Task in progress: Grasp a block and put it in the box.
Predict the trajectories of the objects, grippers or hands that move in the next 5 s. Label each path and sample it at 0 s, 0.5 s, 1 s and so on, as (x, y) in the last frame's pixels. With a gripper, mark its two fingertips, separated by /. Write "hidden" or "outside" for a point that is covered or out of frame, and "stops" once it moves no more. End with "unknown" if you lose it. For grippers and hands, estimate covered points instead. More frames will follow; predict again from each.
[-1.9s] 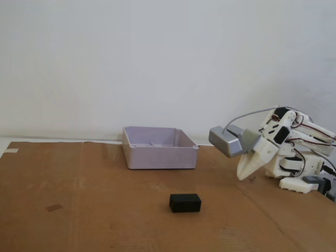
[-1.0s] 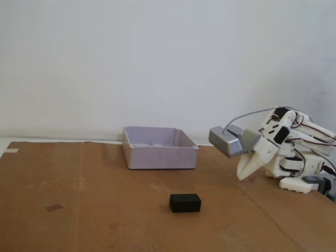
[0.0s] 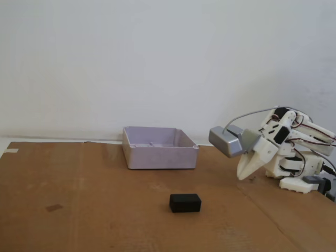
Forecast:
gripper: (238, 177)/(238, 177) (237, 177)/(237, 177) (230, 176)/(230, 176) (218, 159)/(218, 159) (208, 153)/(208, 153) (205, 160)/(205, 160) (195, 166)/(195, 166) (184, 168)/(184, 168) (187, 179)/(187, 179) (187, 185)/(187, 185) (186, 186)/(173, 176)

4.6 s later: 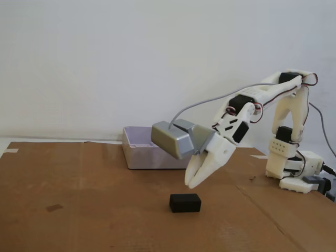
black block: (185, 203) (185, 203) (185, 203) (185, 203) (185, 203) (185, 203) (185, 203) (186, 204) (186, 204) (186, 205) (176, 178)
gripper: (187, 185)/(186, 184) (186, 186)/(170, 173) (192, 189)/(169, 171) (193, 195)/(170, 177) (186, 204)/(162, 188) (188, 213)/(163, 200) (187, 214)/(162, 200) (183, 212)/(173, 207) (183, 212)/(174, 207) (182, 212)/(173, 206) (172, 184)/(163, 176)

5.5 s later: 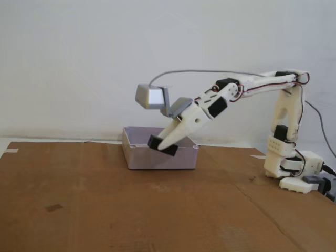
black block: (163, 145) (155, 128) (156, 118) (158, 121) (160, 129) (161, 141) (161, 145) (162, 148) stops
gripper: (157, 147)/(150, 138) (148, 126)/(142, 117) (149, 117)/(145, 109) (154, 114)/(151, 106) (152, 129)/(148, 121) (154, 141)/(149, 134) (155, 146)/(150, 139) (155, 149)/(150, 143) (155, 149)/(149, 141) (155, 149)/(146, 137) (156, 149)/(144, 133)

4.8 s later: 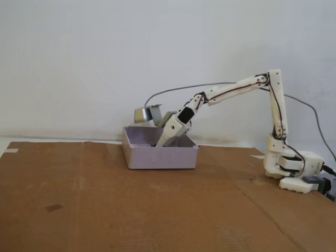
gripper: (156, 149)/(144, 133) (155, 144)/(144, 128) (151, 125)/(141, 107) (149, 110)/(141, 89) (151, 101)/(151, 100) (154, 114)/(154, 114) (155, 118)/(155, 117) (168, 124)/(168, 124) (184, 119)/(184, 119) (195, 123)/(195, 123) (203, 135)/(203, 135)

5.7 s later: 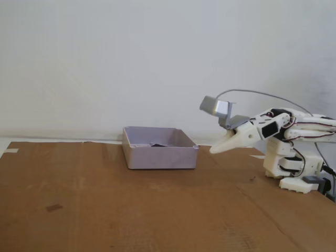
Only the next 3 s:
gripper: (210, 148)/(210, 148) (210, 142)/(210, 142) (217, 159)/(217, 159) (233, 177)/(233, 177) (239, 180)/(239, 180) stops

